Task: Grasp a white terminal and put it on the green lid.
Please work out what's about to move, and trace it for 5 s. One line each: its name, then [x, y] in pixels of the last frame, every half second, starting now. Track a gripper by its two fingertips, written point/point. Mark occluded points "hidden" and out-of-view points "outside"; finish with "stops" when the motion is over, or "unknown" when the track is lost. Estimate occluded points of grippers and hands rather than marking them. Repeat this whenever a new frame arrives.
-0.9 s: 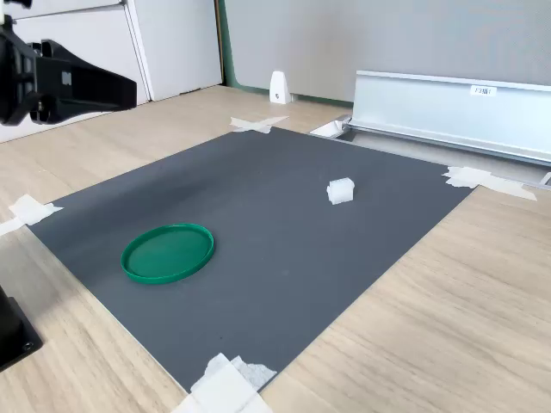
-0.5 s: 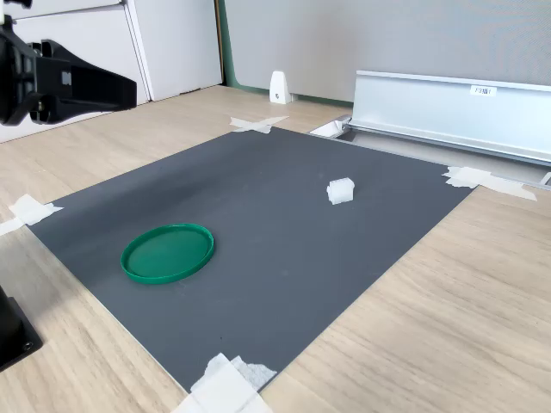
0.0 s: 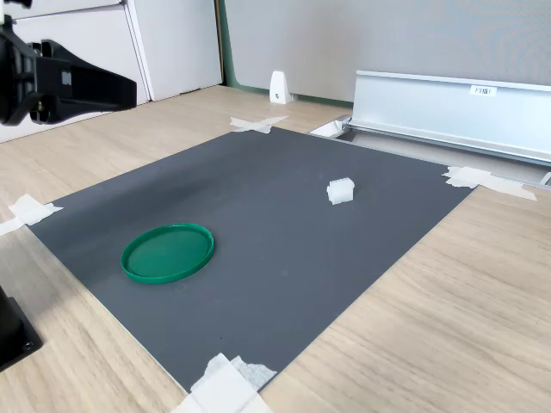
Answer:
gripper: [129, 95]/[129, 95] [129, 95]/[129, 95] [126, 94]/[126, 94] [138, 70]/[138, 70] [200, 101]/[200, 101] [220, 115]/[226, 116] [270, 106]/[313, 111] [306, 142]/[353, 151] [314, 168]/[359, 179] [313, 179]/[363, 194] [320, 182]/[362, 194]

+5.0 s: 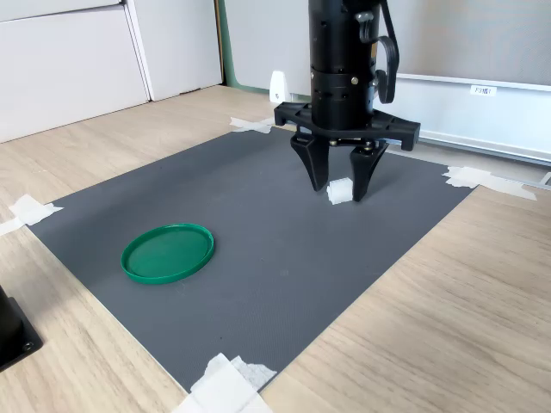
white terminal block: [340, 191] [342, 191] [312, 168] [242, 159] [174, 201] [164, 229] [170, 229] [174, 232] [178, 235] stops
gripper: [320, 182]/[362, 194] [338, 186]/[352, 190] [330, 170]/[338, 172] [239, 141]/[247, 142] [154, 204]/[163, 205] [166, 224]/[176, 224] [149, 225]/[189, 224] [154, 197]/[222, 190] [172, 61]/[174, 60] [158, 20]/[158, 20] [145, 74]/[145, 74]

